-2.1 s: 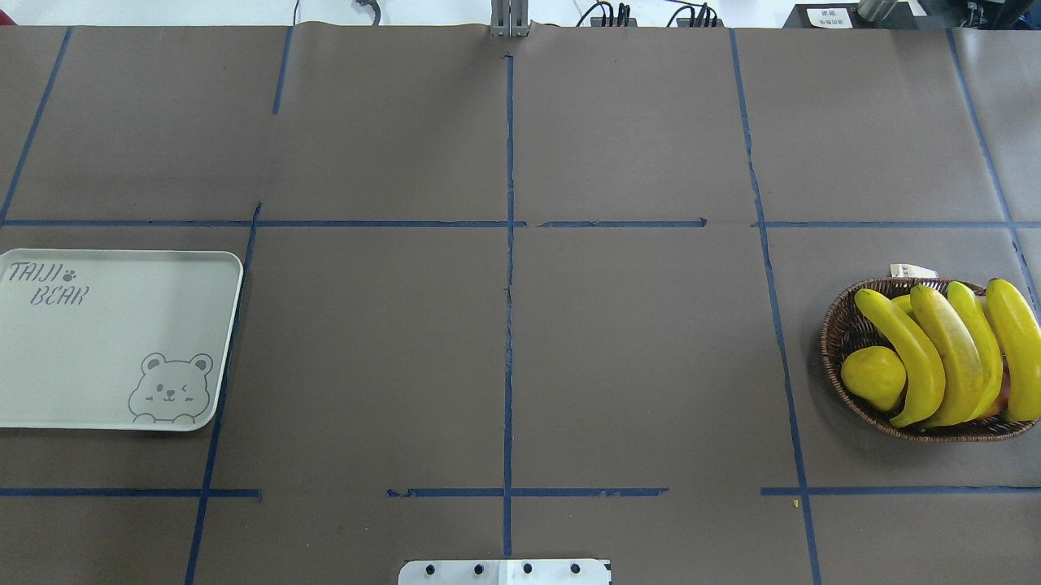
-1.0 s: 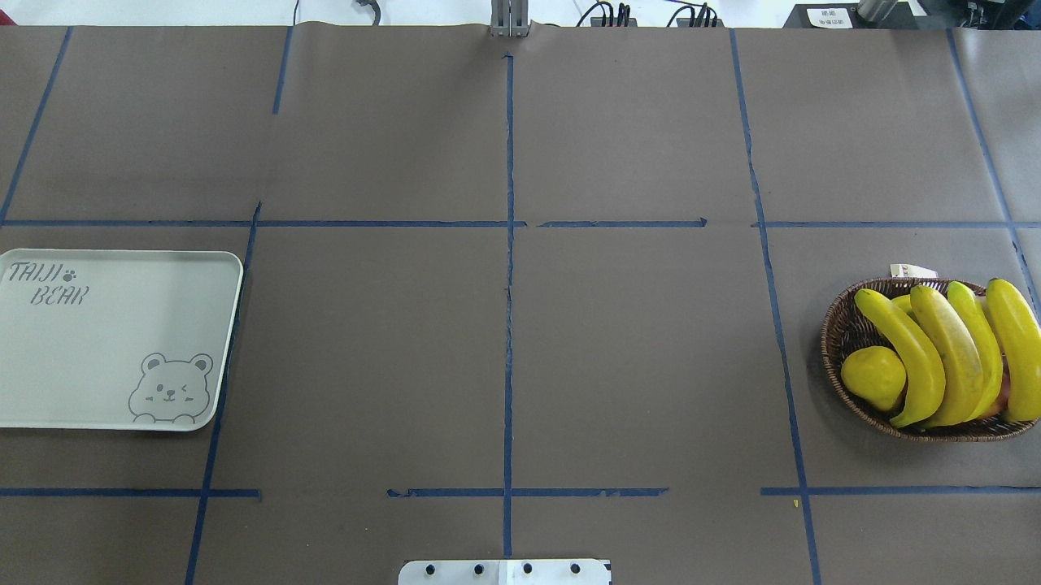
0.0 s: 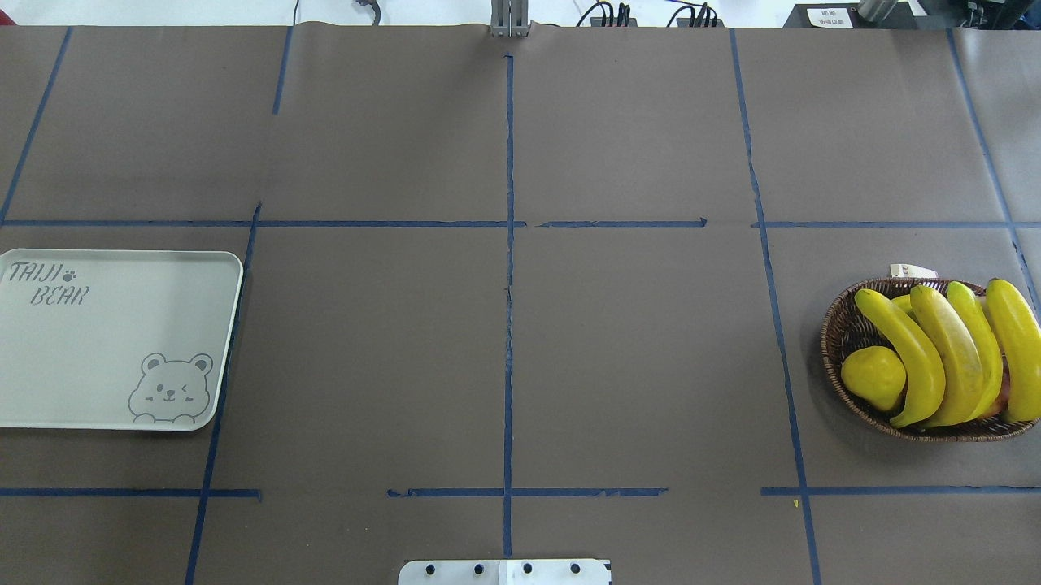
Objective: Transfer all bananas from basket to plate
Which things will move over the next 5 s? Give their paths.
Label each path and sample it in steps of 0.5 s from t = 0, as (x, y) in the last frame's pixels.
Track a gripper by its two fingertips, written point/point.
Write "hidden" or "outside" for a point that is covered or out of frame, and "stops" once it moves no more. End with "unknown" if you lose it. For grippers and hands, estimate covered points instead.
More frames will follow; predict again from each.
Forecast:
robot's right gripper: outside outside outside outside outside outside (1036, 328)/outside (1014, 355)/outside (1000, 378)/outside (1003, 379)/outside (1020, 368)/outside

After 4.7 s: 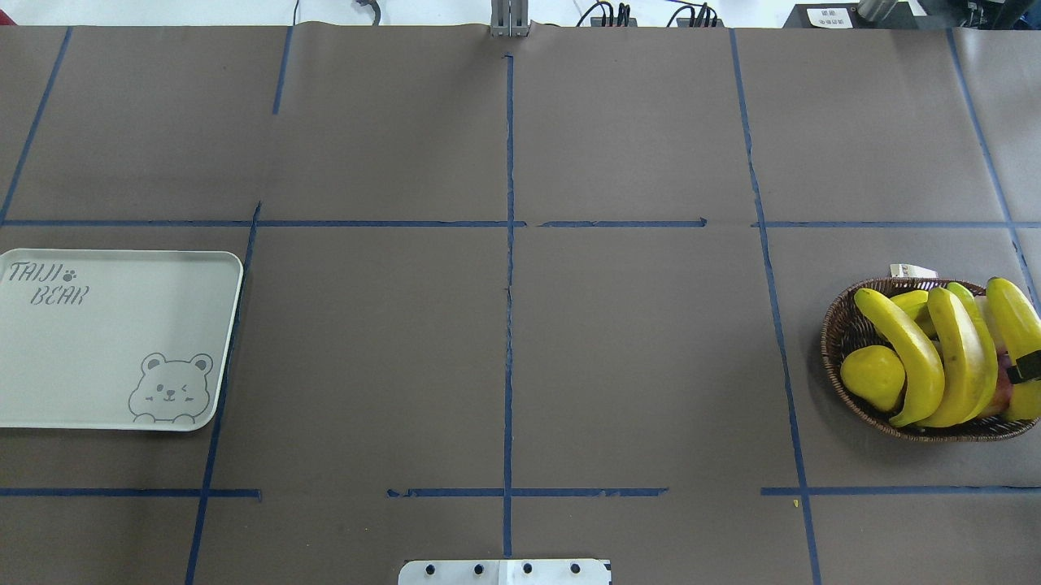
smooth yellow banana: (1021, 345) (1035, 330) hidden (997, 206) (776, 206) (640, 238) (569, 274) (511, 299) (487, 311) (481, 317) (479, 321)
robot's left gripper: outside outside outside outside outside (32, 184)/(83, 169) (263, 191)/(308, 147) (379, 221)/(426, 168) (443, 270)/(496, 221) (472, 295)/(524, 251) (489, 291)/(513, 274)
robot's right gripper: (1009, 376)/(1039, 373) (1033, 364)/outside outside (980, 243)/(1010, 239) (746, 234)/(778, 234) (615, 267)/(646, 272) (541, 312)/(572, 317) (481, 333)/(513, 339) (458, 342)/(490, 347) stops

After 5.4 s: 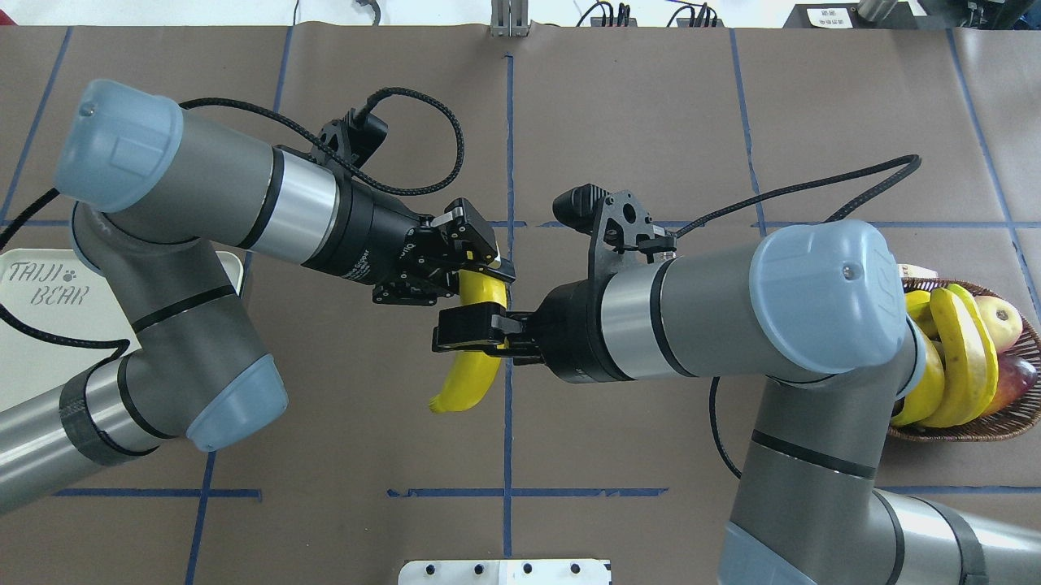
smooth yellow banana: (477, 325) (415, 296) (260, 278) (108, 281) (23, 296) (5, 301) (6, 305) (29, 317) (36, 322) stops
robot's left gripper: (488, 291)/(512, 274) (450, 274)/(472, 258) (291, 242)/(313, 232) (76, 265)/(101, 260) (6, 286)/(33, 282) outside/(24, 288) (0, 296)/(27, 292) (11, 301)/(47, 297) outside/(65, 291) (14, 280)/(82, 275) (20, 278)/(90, 273)
robot's right gripper: (439, 342)/(507, 354) (443, 333)/(519, 347) (503, 286)/(574, 306) (547, 261)/(619, 286) (565, 255)/(636, 280) (596, 256)/(665, 282) (598, 256)/(667, 281) (606, 254)/(675, 280) (638, 253)/(706, 276) (832, 267)/(900, 268) (925, 293)/(993, 289)

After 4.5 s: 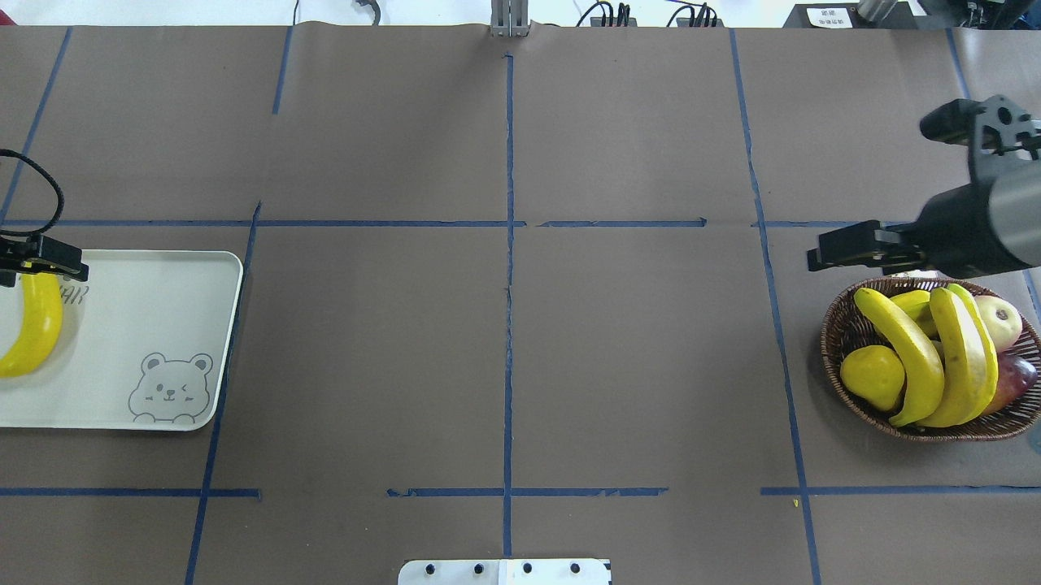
thick yellow banana with stem: (960, 357) (960, 357) (960, 357) (960, 357) (960, 357) (960, 357) (956, 356) (950, 353) (954, 359) (944, 310) (933, 256)
robot's left gripper: (13, 280)/(81, 275) (20, 278)/(90, 273) (24, 277)/(93, 272) (32, 275)/(101, 268) stops
robot's right gripper: (817, 265)/(885, 268) (923, 291)/(991, 287) (953, 327)/(1020, 327) (964, 355)/(1018, 354) (955, 374)/(1006, 372) (953, 378)/(996, 376) (953, 375)/(980, 374) (949, 372)/(976, 371) (957, 377)/(984, 375) (1022, 373)/outside outside

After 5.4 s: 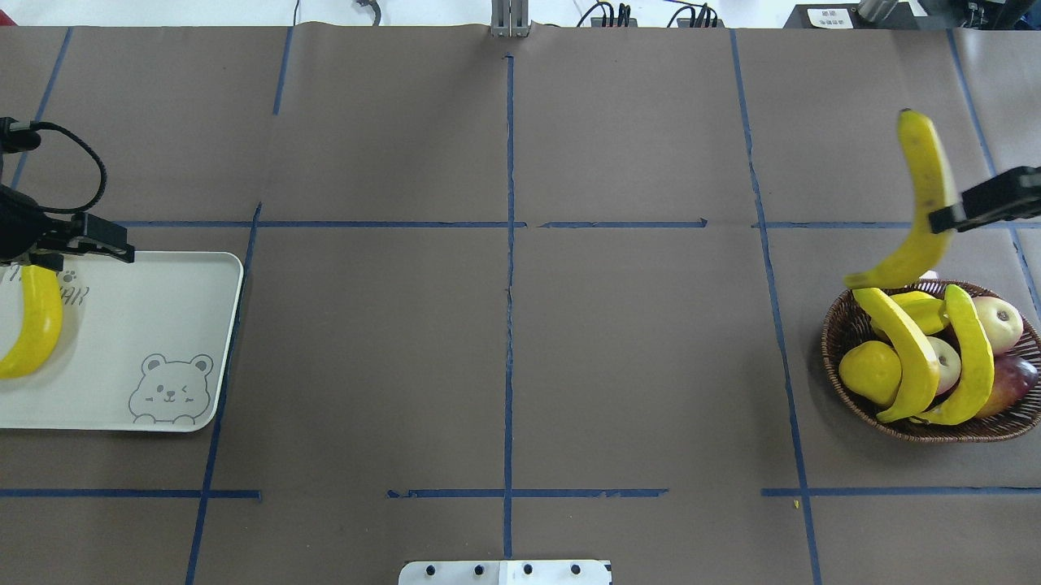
thick yellow banana with stem: (922, 208) (719, 236) (609, 283) (528, 325) (512, 335) (505, 336) (504, 340) (480, 334) (372, 285) (251, 300) (135, 325)
robot's left gripper: (61, 264)/(129, 257) (208, 254)/(266, 230) (335, 242)/(382, 203) (424, 272)/(475, 231) (469, 303)/(524, 265) (485, 318)/(538, 285) (507, 313)/(530, 299) (500, 309)/(521, 296) (382, 253)/(402, 241) (184, 262)/(204, 253) (81, 313)/(102, 306)
robot's right gripper: (927, 228)/(949, 227) (706, 247)/(733, 251) (570, 321)/(600, 321) (520, 352)/(552, 351) (505, 361)/(538, 358) (493, 365)/(526, 362) (492, 365)/(524, 362) (469, 361)/(548, 360) (482, 340)/(563, 341) (529, 302)/(607, 308) (568, 297)/(643, 305)

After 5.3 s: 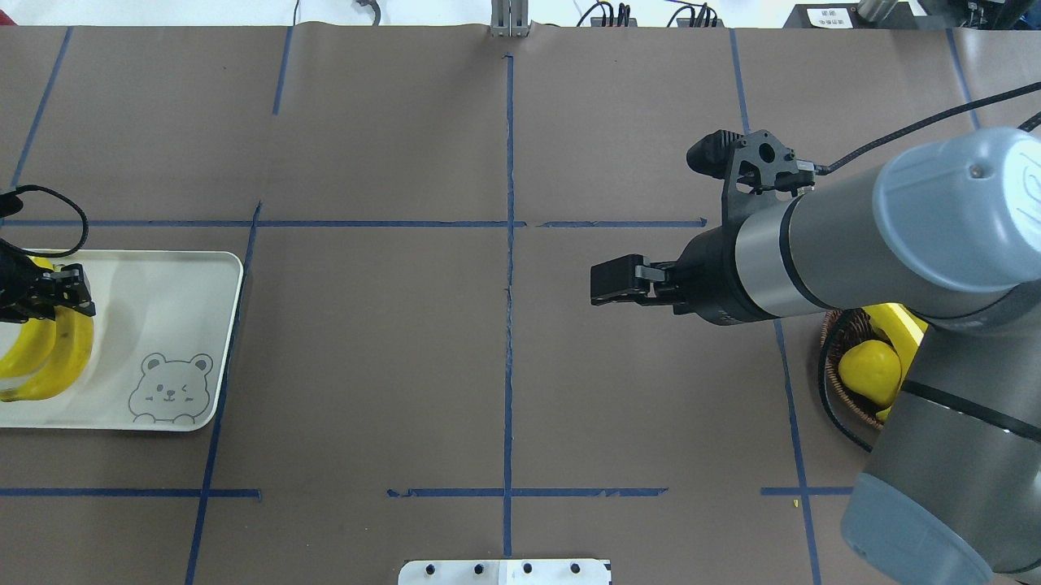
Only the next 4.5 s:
robot's left gripper: (66, 318)/(88, 311) (51, 312)/(101, 300) (60, 299)/(122, 283) (100, 274)/(159, 253) (136, 264)/(194, 239) (169, 266)/(225, 240) stops
robot's right gripper: (596, 296)/(670, 304) (638, 289)/(712, 300) (756, 310)/(830, 311) (835, 327)/(908, 325) (872, 346)/(935, 342) (889, 355)/(946, 351) (893, 359)/(950, 356) (894, 362)/(951, 360) (891, 369)/(941, 367) (901, 372)/(923, 371)

